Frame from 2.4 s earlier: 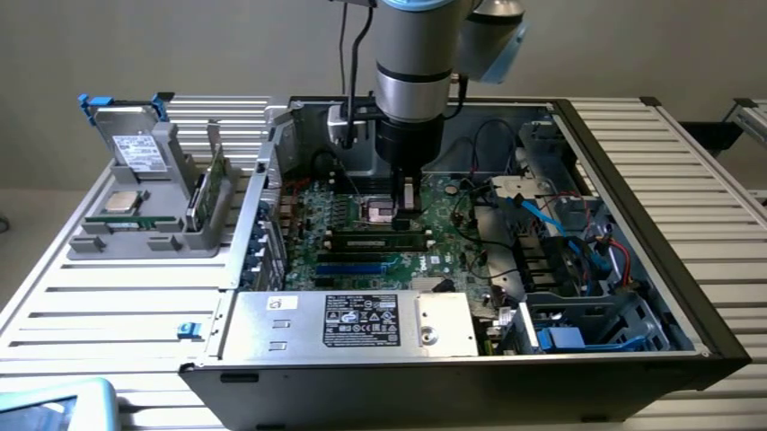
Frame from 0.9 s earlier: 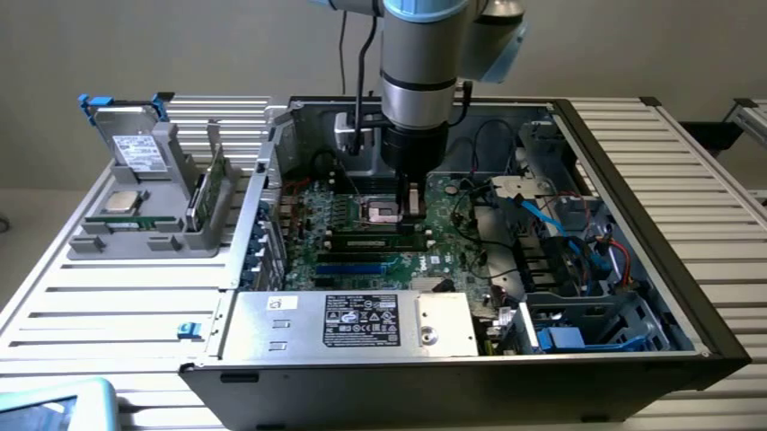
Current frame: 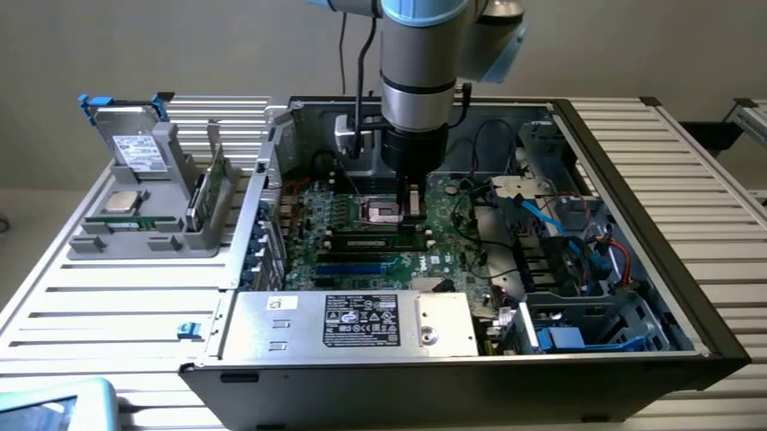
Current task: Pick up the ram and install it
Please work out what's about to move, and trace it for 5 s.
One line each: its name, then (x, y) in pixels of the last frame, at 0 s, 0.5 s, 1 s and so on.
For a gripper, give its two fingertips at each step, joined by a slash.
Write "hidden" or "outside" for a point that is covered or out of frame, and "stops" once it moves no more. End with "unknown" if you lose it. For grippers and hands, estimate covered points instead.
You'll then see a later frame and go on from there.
gripper: (406, 231)/(407, 231) (407, 231)/(407, 232) (407, 231)/(407, 232) (407, 231)/(407, 232) (407, 233)/(407, 233) (407, 233)/(407, 234) (407, 229)/(407, 229) (395, 227)/(395, 228) (380, 228)/(380, 228) stops

